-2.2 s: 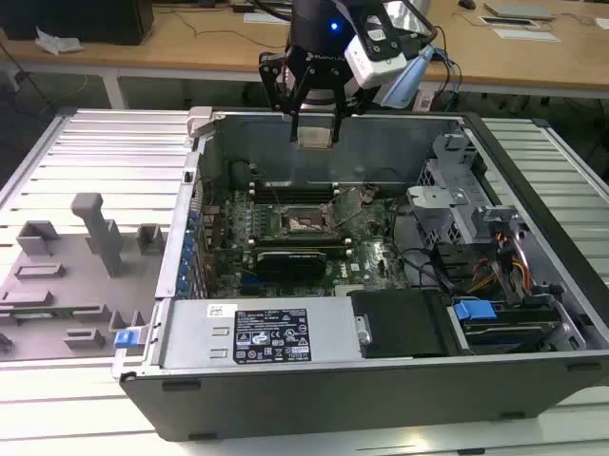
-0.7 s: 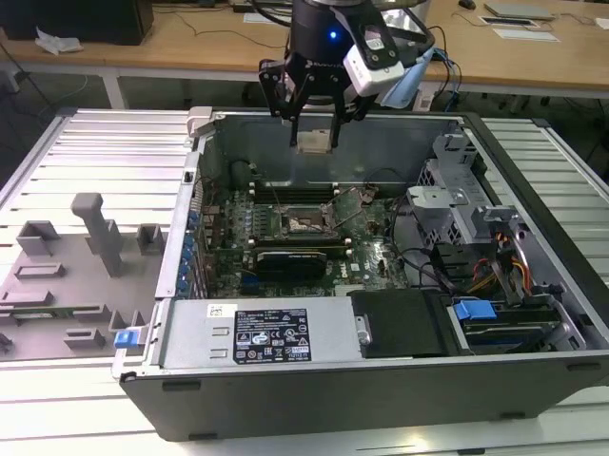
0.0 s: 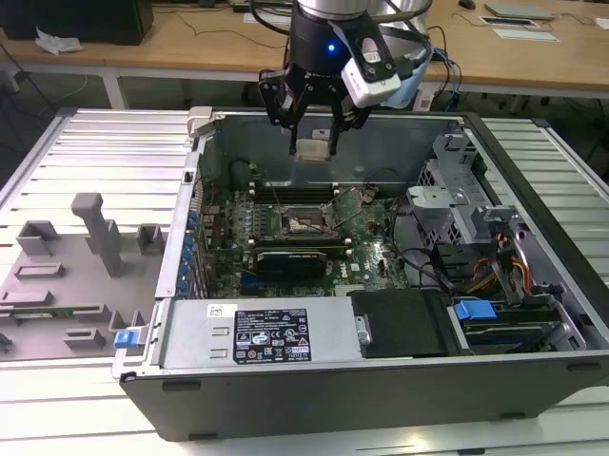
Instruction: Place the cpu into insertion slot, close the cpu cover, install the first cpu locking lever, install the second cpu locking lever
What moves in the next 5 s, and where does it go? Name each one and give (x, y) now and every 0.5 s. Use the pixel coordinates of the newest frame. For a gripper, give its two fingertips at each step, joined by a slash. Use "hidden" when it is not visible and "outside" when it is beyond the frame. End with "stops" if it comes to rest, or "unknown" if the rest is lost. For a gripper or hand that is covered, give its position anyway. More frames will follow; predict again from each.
silver square CPU: (312, 150) (312, 155) (310, 159) (309, 165) (309, 170) (309, 176) (309, 182) (308, 185) stops
gripper: (329, 153)/(296, 151) (328, 157)/(295, 156) (327, 161)/(294, 159) (326, 166)/(293, 164) (325, 172)/(293, 171) (325, 177)/(294, 177) (324, 183)/(293, 183) (324, 186)/(293, 185) stops

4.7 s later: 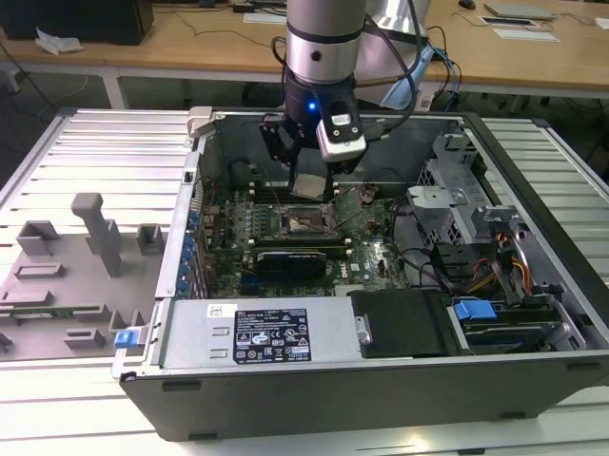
gripper: (326, 189)/(296, 184) (327, 191)/(297, 183) (327, 192)/(299, 183) (328, 195)/(301, 183) (328, 197)/(304, 183) (327, 199)/(306, 183) (327, 201)/(308, 183) (326, 202)/(310, 184) (325, 204)/(313, 185) (324, 206)/(314, 186) (322, 208)/(316, 188)

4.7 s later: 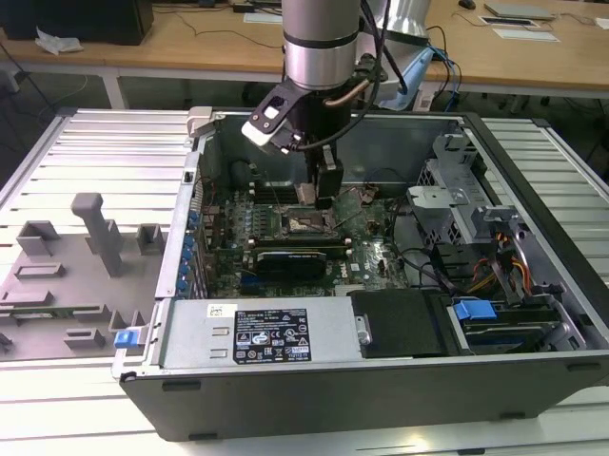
silver square CPU: (311, 193) (311, 195) (311, 198) (311, 200) (310, 201) (310, 203) (309, 204) (309, 206) (308, 208) (307, 212) (305, 216)
gripper: (323, 207)/(315, 186) (321, 210)/(317, 189) (321, 212)/(317, 192) (319, 215)/(316, 194) (318, 215)/(315, 195) (317, 215)/(314, 195) (317, 216)/(314, 196) (317, 219)/(314, 199) (316, 221)/(313, 202) (313, 225)/(310, 205) (311, 227)/(308, 208)

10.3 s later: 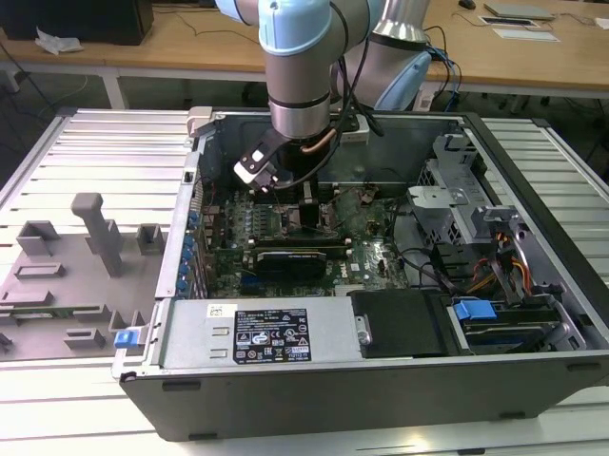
gripper: (310, 232)/(307, 210) (310, 227)/(307, 205) (310, 227)/(307, 205) (310, 224)/(308, 209) (309, 218)/(309, 216) (309, 217)/(309, 217) (303, 218)/(303, 217) (307, 218)/(307, 217) (310, 217)/(310, 217) (311, 214)/(311, 213) (311, 210)/(311, 210)

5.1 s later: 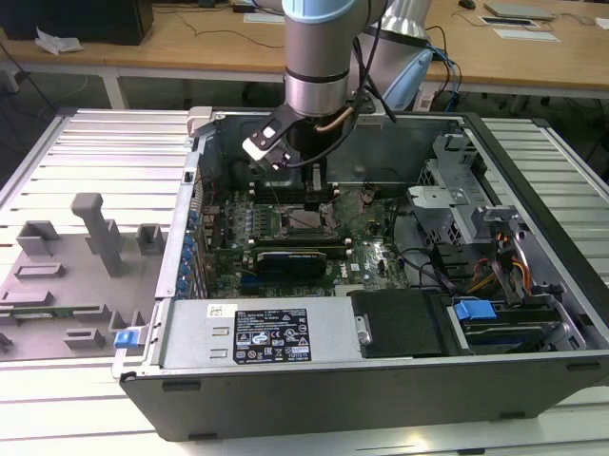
gripper: (311, 210)/(311, 210) (312, 206)/(312, 205) (312, 200)/(312, 200) (313, 193)/(313, 192) (313, 192)/(313, 192) (313, 192)/(313, 192) (313, 192)/(313, 192) (319, 192)/(319, 192) (324, 192)/(324, 192) (335, 192)/(335, 192) (341, 192)/(341, 192)

